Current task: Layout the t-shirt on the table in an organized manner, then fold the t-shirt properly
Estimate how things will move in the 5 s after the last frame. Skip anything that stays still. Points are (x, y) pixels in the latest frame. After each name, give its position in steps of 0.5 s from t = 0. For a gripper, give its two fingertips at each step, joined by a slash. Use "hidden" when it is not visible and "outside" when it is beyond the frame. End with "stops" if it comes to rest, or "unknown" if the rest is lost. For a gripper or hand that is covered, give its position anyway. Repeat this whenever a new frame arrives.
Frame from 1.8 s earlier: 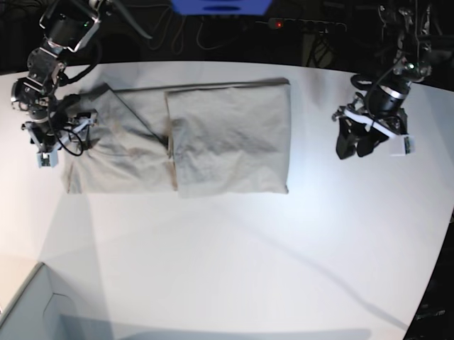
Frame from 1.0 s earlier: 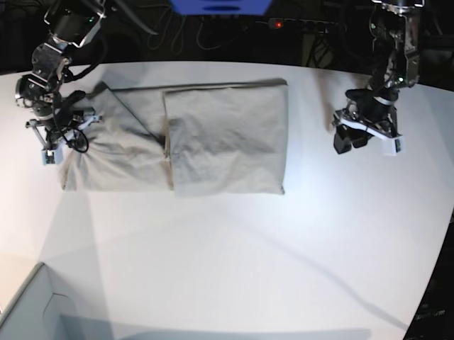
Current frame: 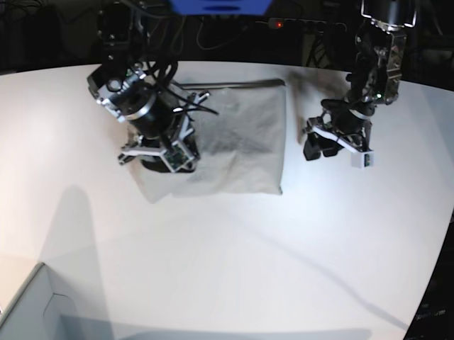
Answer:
grey t-shirt: (215, 140) (232, 143) (239, 144) (238, 143) (236, 142) (236, 142) (236, 142) (236, 142) (236, 143) (248, 142) (257, 141)
robot's left gripper: (325, 153)/(310, 156) (319, 149)/(304, 152) (308, 152)/(292, 153) (316, 152)/(299, 152) (322, 149)/(300, 149) (296, 176)/(268, 170) (273, 179)/(243, 172) (267, 183)/(255, 181) (299, 195)/(297, 195) (323, 176)/(321, 176) (337, 167)/(311, 172)
robot's right gripper: (196, 157)/(193, 160) (243, 173)/(240, 177) (273, 157)/(271, 161) (285, 143)/(277, 161) (246, 185)/(225, 215) (184, 185)/(159, 209) (170, 185)/(145, 209) (171, 179)/(146, 203) (166, 179)/(141, 202) (170, 179)/(145, 202) (171, 173)/(146, 196)

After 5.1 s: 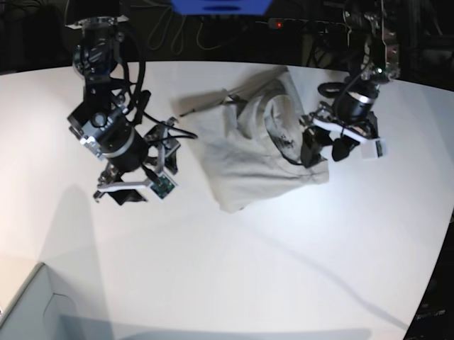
grey t-shirt: (257, 141) (257, 142) (257, 142) (258, 142) (264, 137) (266, 134) (266, 134) (266, 134) (257, 137) (226, 148) (189, 156)
robot's left gripper: (335, 158)/(309, 163) (289, 103)/(265, 107) (280, 99)/(268, 100) (292, 95)/(291, 96) (313, 84)/(311, 85) (325, 77)/(303, 87) (344, 115)/(323, 126) (326, 120)/(307, 132) (313, 133)/(311, 135) (265, 179)/(261, 178) (189, 208)/(187, 205)
robot's right gripper: (171, 172)/(147, 196) (171, 172)/(147, 195) (171, 166)/(147, 189) (172, 164)/(148, 187) (192, 151)/(169, 174) (191, 151)/(168, 174) (191, 151)/(167, 174) (191, 153)/(167, 176) (189, 153)/(166, 177) (140, 161)/(114, 180) (72, 152)/(45, 161)

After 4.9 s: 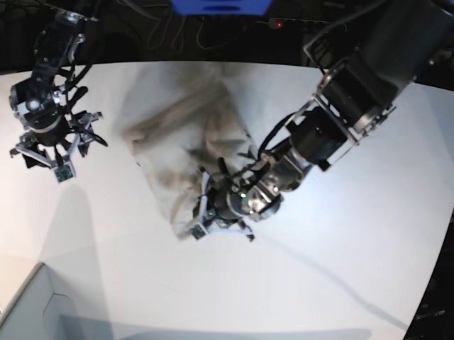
grey t-shirt: (193, 157) (175, 150) (175, 152) (176, 153) (176, 153) (176, 153) (176, 153) (179, 153) stops
robot's left gripper: (212, 210)/(210, 207) (178, 202)/(177, 197) (172, 202)/(171, 198) (130, 234)/(122, 209) (292, 271)/(269, 262) (397, 155)/(379, 164) (400, 133)/(383, 141) (398, 130)/(381, 139) (397, 116)/(380, 125) (396, 101)/(379, 110) (403, 95)/(386, 105)
robot's right gripper: (82, 154)/(55, 165) (52, 142)/(25, 148) (53, 140)/(26, 146) (53, 140)/(26, 146) (81, 139)/(54, 146) (91, 153)/(90, 153) (134, 132)/(133, 133) (151, 126)/(150, 127) (134, 140)/(133, 141) (186, 121)/(185, 122) (181, 121)/(180, 122)

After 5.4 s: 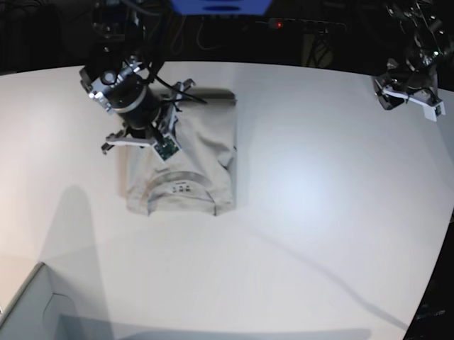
grey t-shirt: (182, 154) (182, 154) (182, 154) (185, 152) (188, 149) (188, 149) (188, 149) (192, 151) (195, 153) stops
robot's left gripper: (403, 95)/(386, 105) (398, 83)/(382, 92) (414, 71)/(399, 82) (420, 59)/(406, 70) (409, 49)/(404, 53) (395, 31)/(395, 31) (386, 20)/(386, 20) (386, 28)/(386, 28) (375, 24)/(375, 25) (328, 10)/(328, 10) (310, 7)/(310, 7)
robot's right gripper: (172, 142)/(171, 143) (221, 154)/(221, 155) (229, 157)/(228, 158) (235, 143)/(234, 144) (170, 155)/(169, 155) (124, 119)/(123, 119) (131, 105)/(130, 105) (145, 103)/(144, 103) (114, 99)/(113, 99) (121, 21)/(120, 21) outside

